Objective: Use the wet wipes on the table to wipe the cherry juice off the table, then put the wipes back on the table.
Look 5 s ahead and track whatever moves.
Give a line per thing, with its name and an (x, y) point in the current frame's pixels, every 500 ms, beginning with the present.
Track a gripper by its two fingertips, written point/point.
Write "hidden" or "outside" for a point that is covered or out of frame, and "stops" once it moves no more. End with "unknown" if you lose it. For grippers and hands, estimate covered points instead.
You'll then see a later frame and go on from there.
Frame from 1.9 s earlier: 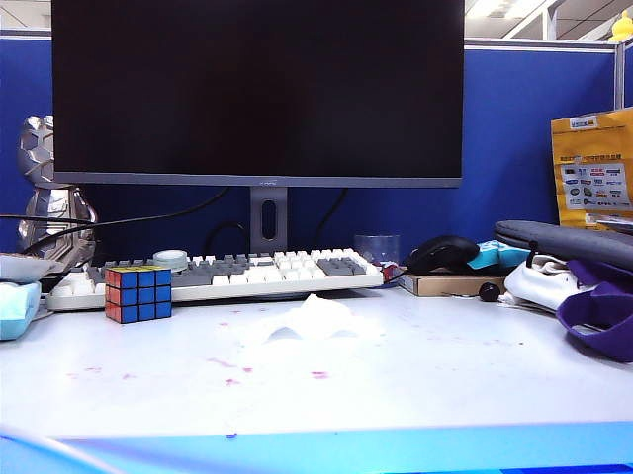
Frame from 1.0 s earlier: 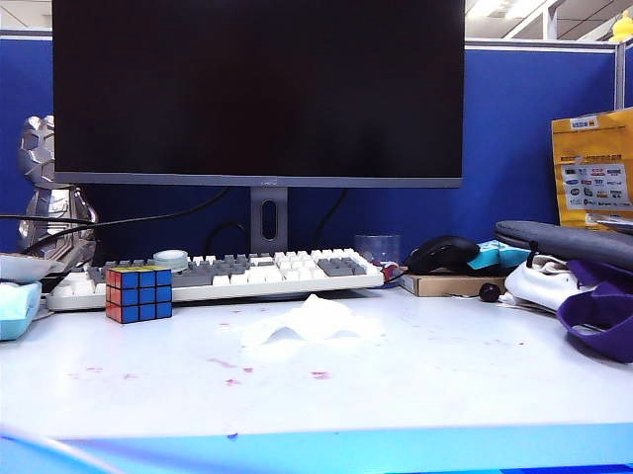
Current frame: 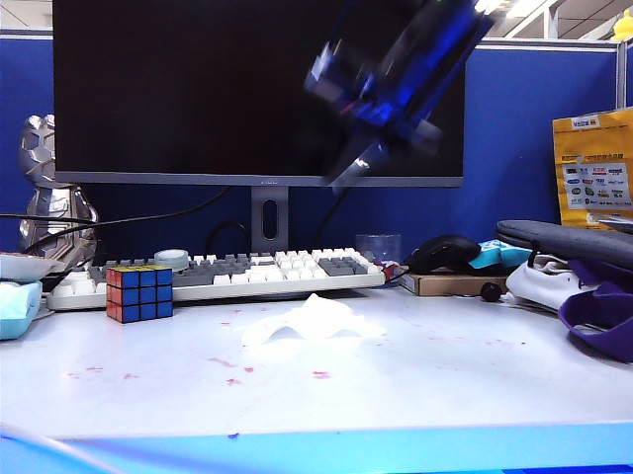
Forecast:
white wet wipe: (312, 322) (312, 322) (312, 322) (308, 327) (195, 356) (263, 350) (285, 359) (271, 374) (221, 366) (185, 350) (111, 350)
robot's right gripper: (326, 173)/(329, 174) (296, 253)/(334, 262) (288, 295)/(336, 299) (318, 326)/(343, 323) (221, 352)/(224, 352) (281, 365)/(283, 364) (226, 376)/(229, 376) (282, 379)/(285, 378) (320, 356)/(322, 357) (101, 372)/(104, 372) (141, 345)/(144, 346)

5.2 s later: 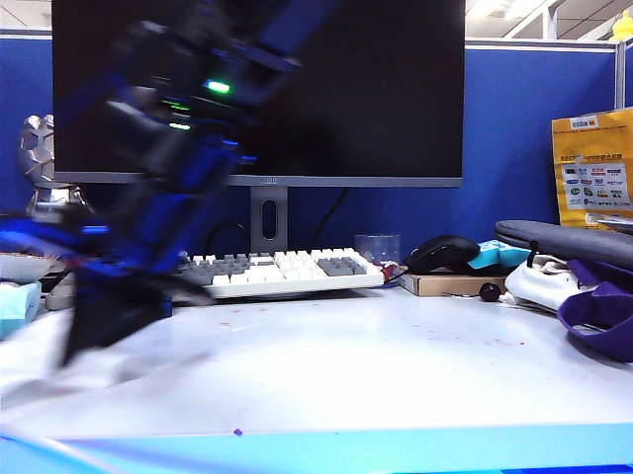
white wet wipe: (61, 361) (150, 344) (178, 345) (137, 363) (208, 331) (111, 360) (356, 322) (475, 320) (430, 329) (450, 327) (454, 326)
robot's right gripper: (73, 366)/(77, 367) (144, 367)/(148, 367) (173, 355)/(176, 355) (160, 378)/(164, 378) (200, 334)/(203, 335) (115, 369)/(119, 368) (370, 338)/(373, 337) (494, 337)/(496, 336) (383, 347)/(386, 347) (494, 342)/(497, 341) (452, 342)/(455, 342)

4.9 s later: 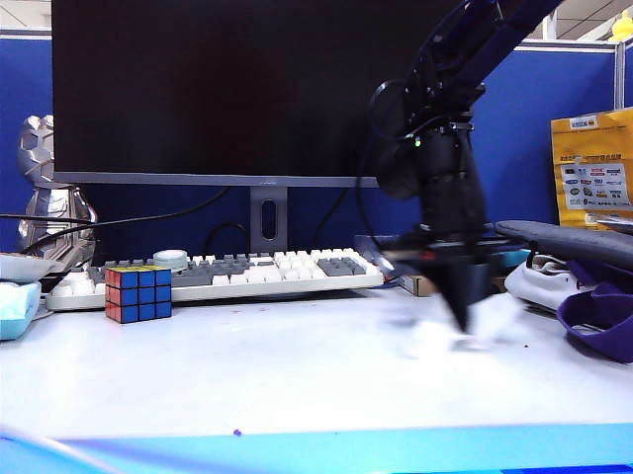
white wet wipe: (458, 327) (440, 325) (464, 329) (520, 333) (513, 334) (535, 323) (438, 329) (436, 324) (420, 306) (396, 301) (393, 301)
robot's right gripper: (467, 344)/(469, 344) (433, 336)/(435, 336) (452, 327)/(454, 326) (532, 352)/(535, 351) (506, 354)/(508, 354) (543, 347)/(545, 346) (437, 364)/(440, 365) (460, 341)/(463, 341) (429, 317)/(431, 317) (399, 310)/(401, 310) (412, 309)/(414, 308)

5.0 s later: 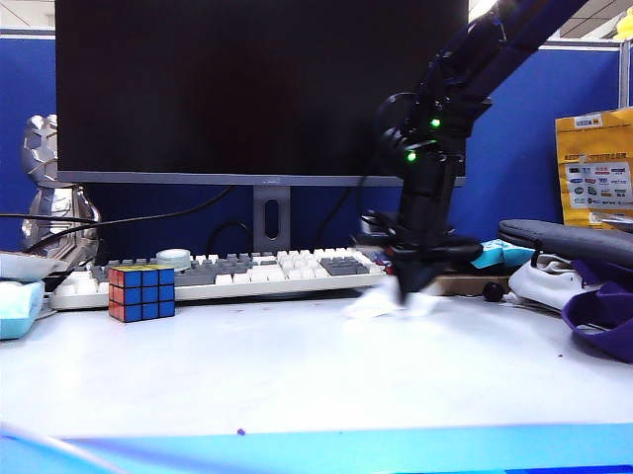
white wet wipe: (394, 301) (408, 301) (336, 299) (335, 293) (275, 289) (300, 296) (257, 301) (266, 300) (237, 302) (263, 291) (249, 300)
robot's right gripper: (404, 309)/(405, 309) (407, 309)/(410, 309) (347, 307)/(349, 307) (336, 297)/(338, 297) (277, 284)/(279, 285) (308, 298)/(310, 299) (255, 306)/(257, 307) (280, 304)/(282, 304) (229, 310)/(231, 311) (268, 285)/(270, 285) (255, 298)/(257, 297)

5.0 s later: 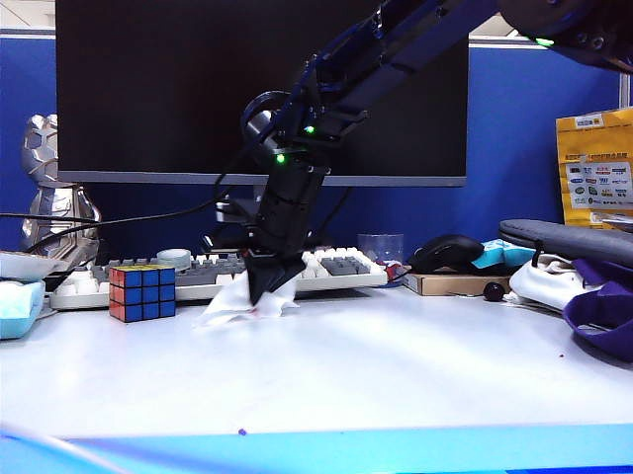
white wet wipe: (247, 301) (225, 310) (232, 297) (222, 305) (232, 304) (310, 297) (306, 297) (251, 302) (234, 297) stops
robot's right gripper: (252, 300)/(254, 300) (221, 320)/(223, 320) (240, 293)/(242, 293) (270, 304)/(272, 304) (234, 305)/(236, 305) (306, 303)/(308, 303) (326, 302)/(328, 302) (238, 311)/(240, 311) (221, 261)/(242, 263) (203, 275)/(225, 280) (206, 315)/(228, 317)

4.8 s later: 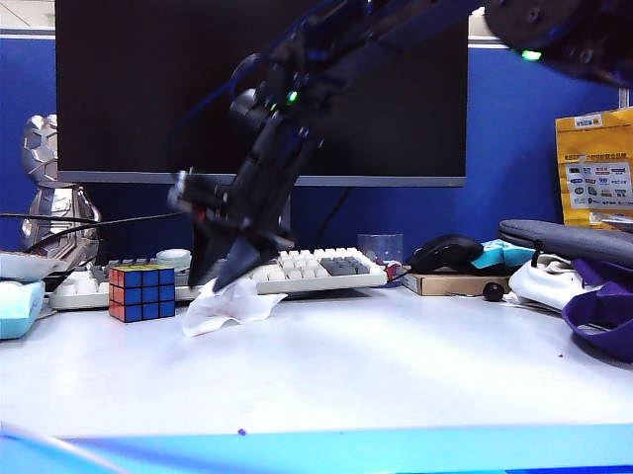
white wet wipe: (229, 305) (242, 298) (233, 298) (235, 299) (249, 296) (240, 290) (237, 290) (239, 295) (247, 296) (229, 300) (292, 294)
robot's right gripper: (188, 281)/(211, 286) (235, 318)/(236, 318) (218, 315)/(219, 315) (247, 315)/(248, 315) (274, 313)/(276, 313) (231, 314)/(252, 312) (216, 267)/(238, 267) (217, 300)/(244, 299) (247, 310)/(249, 309) (222, 315)/(224, 315) (262, 315)/(264, 314)

